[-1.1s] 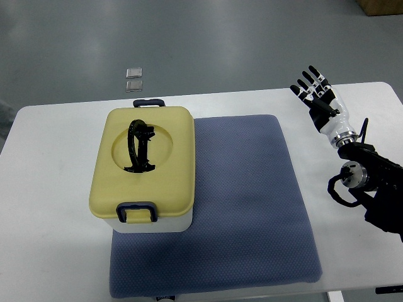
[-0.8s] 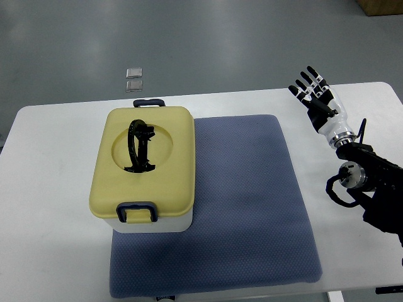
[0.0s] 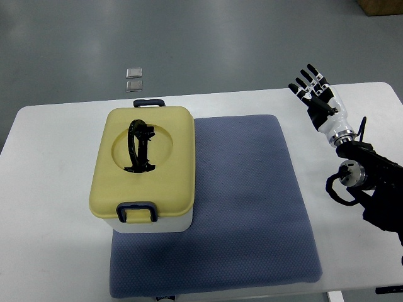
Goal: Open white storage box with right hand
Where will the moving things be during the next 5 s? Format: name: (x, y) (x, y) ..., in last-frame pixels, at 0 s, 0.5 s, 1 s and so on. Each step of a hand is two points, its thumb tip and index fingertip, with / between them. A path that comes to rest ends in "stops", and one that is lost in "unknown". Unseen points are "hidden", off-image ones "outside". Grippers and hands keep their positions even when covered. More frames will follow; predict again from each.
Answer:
yellow box lid with black handle: (143, 160) (143, 160) (143, 160) (143, 160) (143, 160) (143, 160) (143, 160) (143, 159) (143, 157) (150, 150) (192, 135)
right robot hand: (305, 96)/(308, 65) (295, 67)/(298, 32) (221, 54)/(213, 3) (177, 90)/(128, 43) (163, 134)/(102, 121) (157, 156)/(109, 157) (153, 149)/(123, 154) (151, 144)/(128, 150) (153, 137)/(130, 144) (161, 128)/(139, 134) (205, 114)/(186, 117)

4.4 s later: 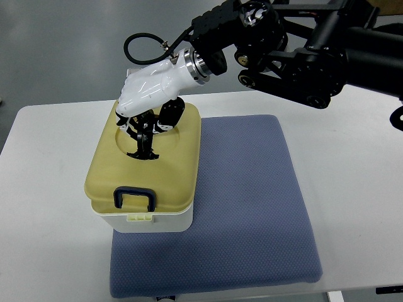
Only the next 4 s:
yellow box lid with black handle: (145, 152) (187, 137) (230, 121) (250, 119) (260, 125) (254, 142) (248, 157) (248, 160) (248, 163)
right robot hand: (156, 130)/(134, 137) (200, 115)/(180, 119) (244, 101)/(227, 101) (266, 100)/(249, 99) (276, 106)/(259, 104) (268, 125)/(251, 123) (257, 137)/(240, 130) (246, 128)/(227, 100) (235, 118)/(214, 70)

